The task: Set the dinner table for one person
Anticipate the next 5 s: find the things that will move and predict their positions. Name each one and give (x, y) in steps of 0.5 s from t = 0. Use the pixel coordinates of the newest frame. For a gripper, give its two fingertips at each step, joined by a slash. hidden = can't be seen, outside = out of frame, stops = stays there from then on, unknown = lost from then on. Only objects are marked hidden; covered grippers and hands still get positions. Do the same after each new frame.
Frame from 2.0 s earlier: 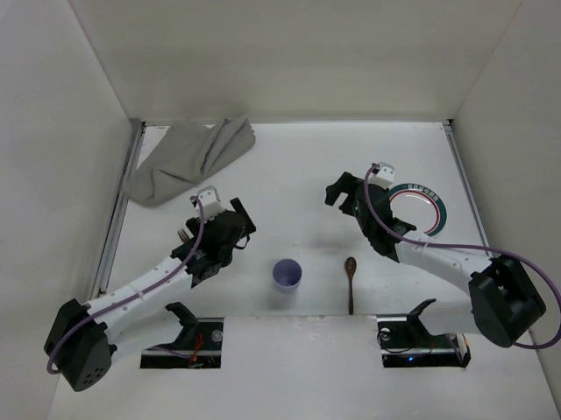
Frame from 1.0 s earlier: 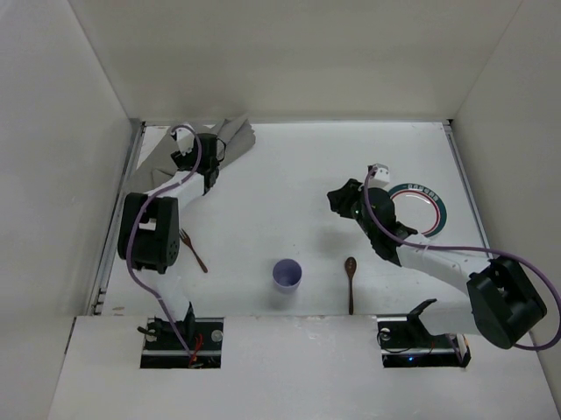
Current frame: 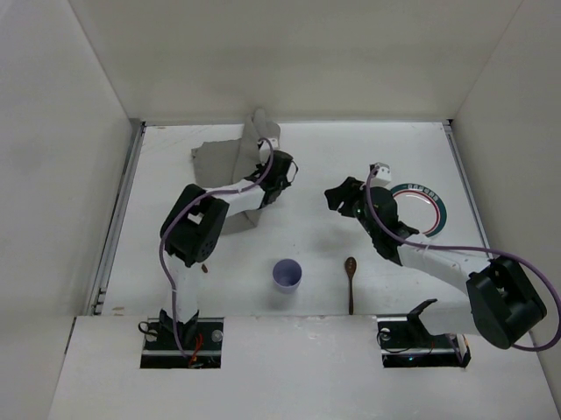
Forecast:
grey cloth placemat: (236, 177) (246, 179) (253, 180) (253, 180) (253, 180) (272, 183) (285, 186) stops
robot's left gripper: (277, 179)/(280, 179) (263, 191)/(283, 186) (213, 229)/(231, 217) (212, 239)/(227, 228) (221, 234)/(224, 231) (211, 224)/(213, 222) (211, 221)/(214, 219) (211, 221)/(214, 218) (209, 223)/(215, 217) (199, 218)/(215, 204) (214, 228)/(230, 217)
robot's right gripper: (326, 191)/(340, 194) (322, 196)/(338, 201) (299, 191)/(313, 200) (291, 191)/(300, 200) (295, 194)/(295, 194) (341, 187)/(342, 187) (362, 215)/(363, 215) (371, 221)/(371, 221) (372, 222)/(376, 226) (360, 218)/(369, 227) (359, 213)/(371, 225)

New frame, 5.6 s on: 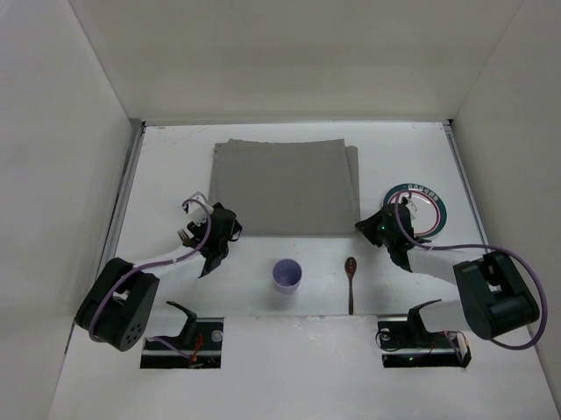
grey cloth placemat: (286, 188) (289, 189) (293, 189) (296, 190) (296, 193) stops
white plate with green rim: (415, 210) (415, 210) (415, 210) (415, 210) (415, 210) (415, 210) (415, 210) (415, 210) (413, 202) (412, 194) (309, 178)
robot's left gripper: (214, 230)/(230, 219) (220, 233)/(235, 222) (215, 235)/(230, 224) (217, 241)/(231, 230) (225, 232)/(229, 229) (224, 238)/(226, 236) (218, 229)/(233, 220) (249, 223)/(266, 220) (233, 219)/(249, 214) (230, 223)/(246, 217) (229, 225)/(245, 218)
robot's right gripper: (358, 224)/(359, 226) (370, 224)/(370, 224) (376, 220)/(387, 232) (372, 228)/(386, 240) (366, 232)/(369, 234) (369, 233)/(370, 234) (374, 221)/(387, 234) (432, 224)/(438, 240) (421, 234)/(424, 244) (429, 217)/(429, 217) (336, 186)/(336, 186)

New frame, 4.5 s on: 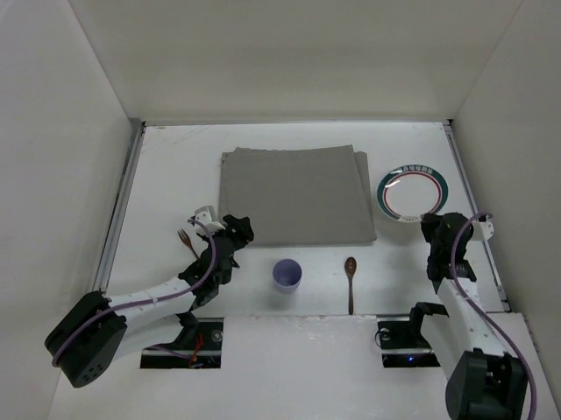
white plate with green rim: (412, 193) (308, 179) (292, 192) stops
purple cup: (287, 275) (287, 275) (287, 275) (287, 275) (287, 275) (287, 271) (309, 215) (336, 158) (341, 159) stops
robot's right gripper: (427, 214)/(427, 214) (331, 187)/(331, 187) (315, 196)/(319, 200) (321, 198)/(333, 205) (291, 247)/(306, 241) (298, 265)/(301, 263) (324, 196)/(324, 196) (353, 156)/(353, 156) (351, 157)/(359, 160) (358, 167)/(374, 173) (343, 271)/(352, 272)

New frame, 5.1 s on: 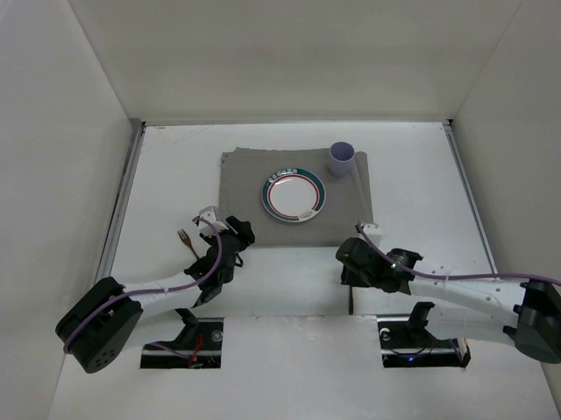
wooden spoon: (351, 283) (352, 283) (347, 260) (342, 233) (338, 205) stops
robot's left gripper: (232, 228)/(247, 222) (232, 228)/(248, 222) (232, 229)/(248, 222) (233, 230)/(249, 223) (232, 231)/(248, 225) (231, 231)/(247, 225) (190, 238)/(202, 228) (187, 252)/(194, 247) (191, 251)/(195, 248) (193, 248)/(196, 246) (227, 197)/(231, 196)
robot's right gripper: (343, 276)/(352, 277) (351, 289)/(354, 289) (346, 236)/(346, 236) (342, 201)/(342, 201) (339, 207)/(340, 207) (334, 198)/(349, 198) (336, 199)/(337, 200) (348, 192)/(355, 193) (391, 186)/(400, 191) (402, 185)/(409, 191) (396, 187)/(403, 193)

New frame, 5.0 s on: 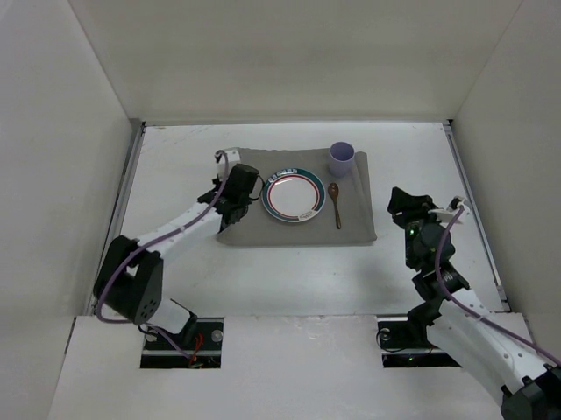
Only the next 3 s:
robot's left gripper: (231, 196)/(235, 195) (245, 205)/(249, 205) (245, 206)/(250, 206) (239, 200)/(252, 201) (218, 215)/(239, 209) (189, 236)/(208, 222) (183, 243)/(200, 227)
robot's right gripper: (395, 187)/(403, 193) (392, 188)/(399, 194) (389, 189)/(397, 195) (389, 189)/(397, 195) (379, 194)/(384, 197) (375, 188)/(390, 198) (370, 192)/(385, 201)

